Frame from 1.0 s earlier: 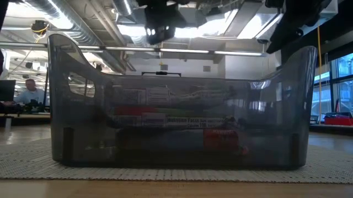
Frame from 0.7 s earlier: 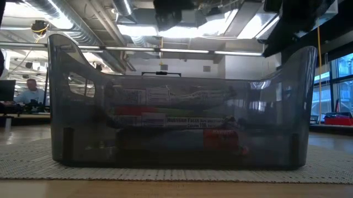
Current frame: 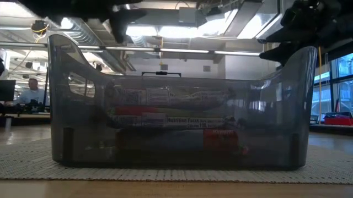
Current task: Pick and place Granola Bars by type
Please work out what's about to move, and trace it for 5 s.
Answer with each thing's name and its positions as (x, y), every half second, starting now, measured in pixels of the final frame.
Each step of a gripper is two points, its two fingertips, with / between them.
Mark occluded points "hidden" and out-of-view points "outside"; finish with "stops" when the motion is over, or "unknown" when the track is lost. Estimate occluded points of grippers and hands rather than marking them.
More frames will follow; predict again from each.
granola bar in white and green wrapper: (170, 97) (167, 113) (163, 128) (159, 143) stops
robot's left gripper: (147, 11)/outside (118, 29)/(113, 19) (107, 34)/(102, 25) (104, 36)/(100, 27) (105, 38)/(101, 29) (105, 40)/(101, 31) (100, 49)/(100, 42) (99, 62)/(100, 57) stops
robot's right gripper: (266, 40)/(259, 56) (267, 35)/(262, 51) (276, 34)/(270, 50) (284, 33)/(279, 48) (278, 41)/(271, 56) (277, 47)/(270, 61) stops

